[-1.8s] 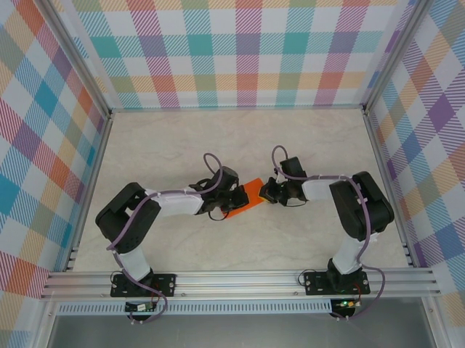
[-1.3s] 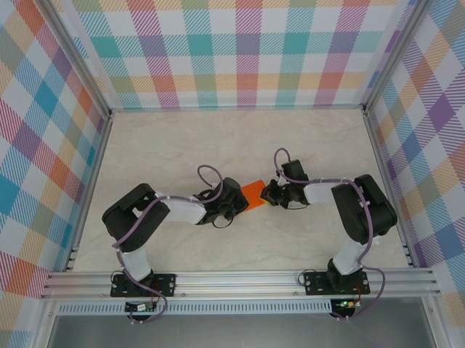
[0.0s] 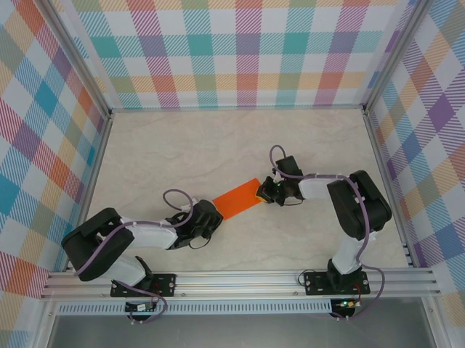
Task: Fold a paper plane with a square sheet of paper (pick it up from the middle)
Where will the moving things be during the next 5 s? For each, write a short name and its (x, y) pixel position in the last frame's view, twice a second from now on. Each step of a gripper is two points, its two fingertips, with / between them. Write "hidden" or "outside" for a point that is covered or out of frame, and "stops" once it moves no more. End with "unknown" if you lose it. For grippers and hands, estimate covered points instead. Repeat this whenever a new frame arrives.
orange folded paper: (240, 199) (243, 197) (243, 198) (249, 205) (251, 207) (250, 204) (249, 201) stops
robot's left gripper: (220, 217)/(220, 217) (189, 188)/(200, 180) (169, 194)/(189, 180) (178, 195)/(199, 182) (200, 200)/(219, 188) (216, 210)/(233, 199) (227, 220)/(237, 213) stops
robot's right gripper: (258, 196)/(258, 196) (240, 185)/(244, 186) (218, 198)/(223, 198) (234, 221)/(244, 220) (246, 199)/(259, 202) (249, 198)/(261, 202) (249, 194)/(259, 199) stops

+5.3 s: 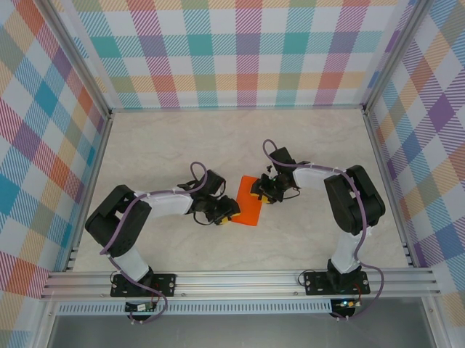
robot's left gripper: (231, 219)/(239, 215) (235, 218)/(242, 213) (239, 209)/(246, 205) (237, 208)/(244, 204) (235, 214)/(241, 210) (236, 213)/(239, 211) (236, 214)/(239, 212) (241, 214)/(244, 211) (244, 208)/(249, 205) (246, 206)/(252, 201) (247, 205)/(253, 201)
robot's right gripper: (252, 195)/(259, 199) (252, 195)/(259, 199) (252, 195)/(259, 199) (252, 195)/(259, 199) (252, 195)/(259, 199) (252, 196)/(257, 198) (247, 203)/(252, 205) (250, 205)/(253, 207) (252, 207)/(253, 207) (251, 206)/(254, 207) (258, 200)/(263, 202)

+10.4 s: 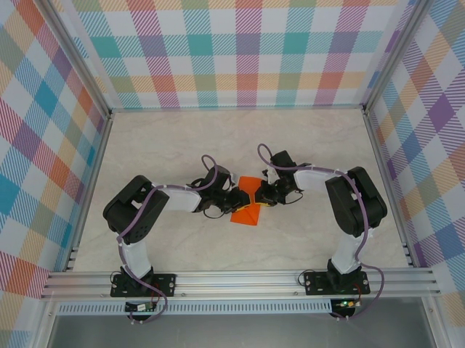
robot's left gripper: (248, 205)/(251, 204) (247, 206)/(250, 204) (249, 204)/(252, 202) (249, 206)/(252, 204) (248, 207)/(251, 206) (247, 208)/(250, 207) (247, 208)/(250, 207) (247, 208)/(249, 207) (247, 208)/(249, 207) (245, 206)/(247, 205) (236, 199)/(239, 199)

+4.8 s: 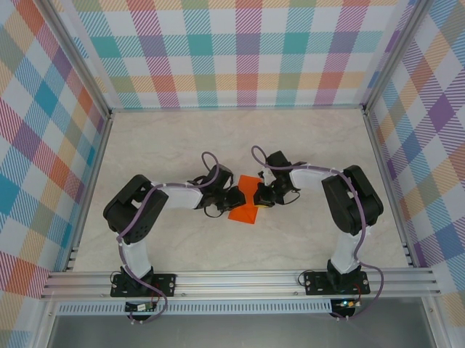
robot's left gripper: (242, 203)/(244, 202) (235, 192)/(237, 191) (243, 198)/(243, 198) (233, 192)/(234, 192) (244, 195)/(245, 195) (243, 201)/(243, 201) stops
robot's right gripper: (255, 205)/(256, 206) (255, 205)/(256, 205) (255, 205)/(256, 205) (256, 205)/(256, 205) (256, 205)/(256, 205) (255, 200)/(255, 200) (246, 210)/(246, 210) (247, 217)/(247, 217) (250, 217)/(250, 217) stops

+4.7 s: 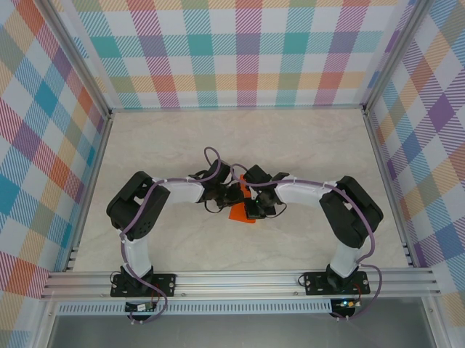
robot's left gripper: (243, 201)/(243, 201) (243, 201)/(243, 201) (243, 201)/(243, 201) (243, 201)/(243, 201) (243, 201)/(243, 201) (243, 201)/(243, 201) (244, 201)/(244, 201) (249, 211)/(249, 211) (249, 213)/(249, 213) (248, 211)/(248, 211) (244, 203)/(244, 203)

